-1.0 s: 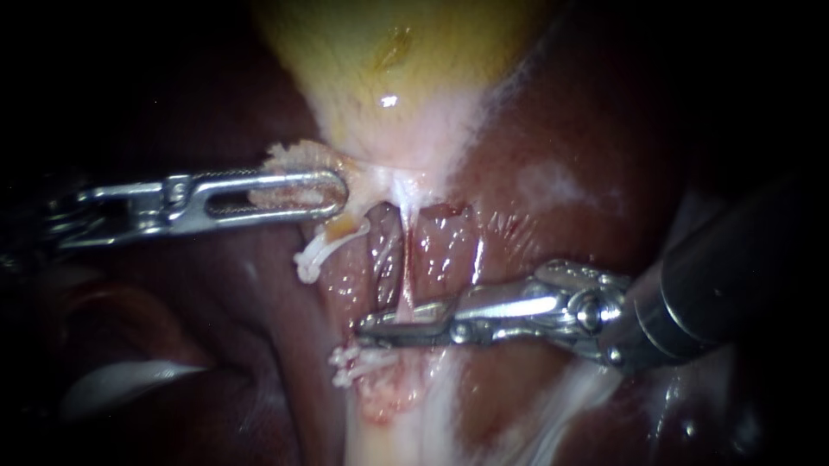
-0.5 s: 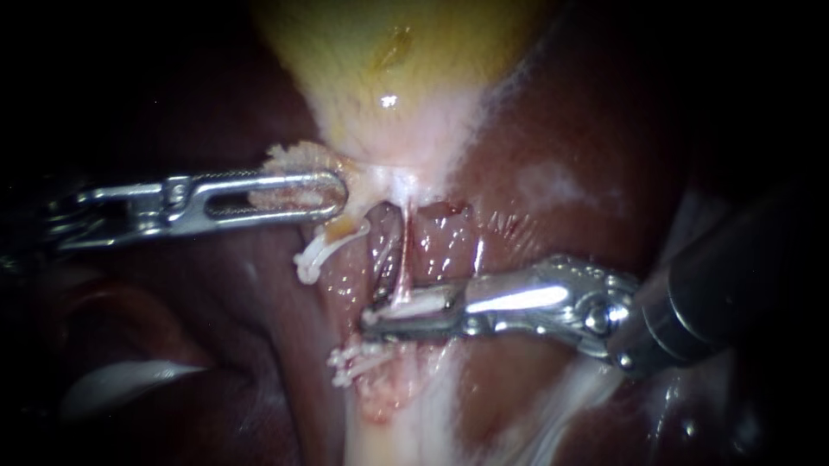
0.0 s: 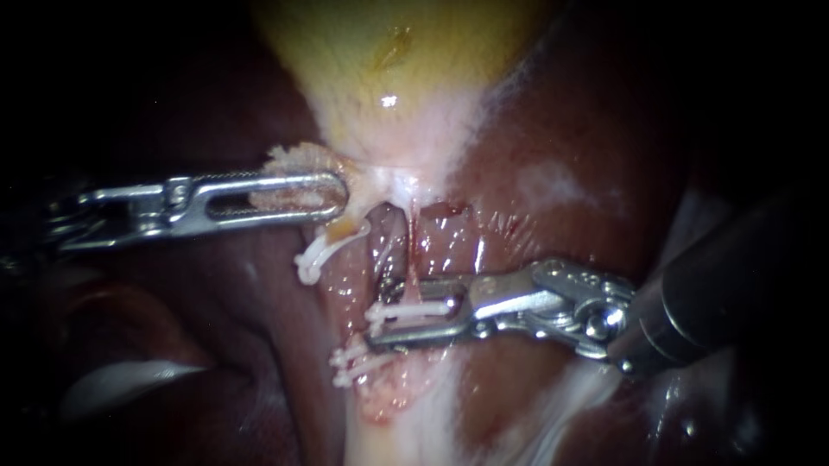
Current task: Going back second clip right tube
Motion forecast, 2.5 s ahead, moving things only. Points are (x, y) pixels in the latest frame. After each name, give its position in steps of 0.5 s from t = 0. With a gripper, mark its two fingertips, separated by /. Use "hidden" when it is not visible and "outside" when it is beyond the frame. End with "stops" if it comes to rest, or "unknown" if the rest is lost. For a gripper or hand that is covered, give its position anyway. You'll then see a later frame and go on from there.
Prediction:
gallbladder with clipped duct stump: (392, 93) (392, 93) (392, 93) (398, 98) (405, 103) (409, 105)
left gripper: (342, 189)/(347, 198) (342, 190)/(347, 199) (342, 191)/(347, 200) (357, 200)/(363, 210) (381, 206)/(386, 217) (395, 210)/(400, 220)
right gripper: (386, 287)/(370, 342) (428, 260)/(421, 324) (492, 229)/(492, 307) (518, 224)/(519, 305) stops

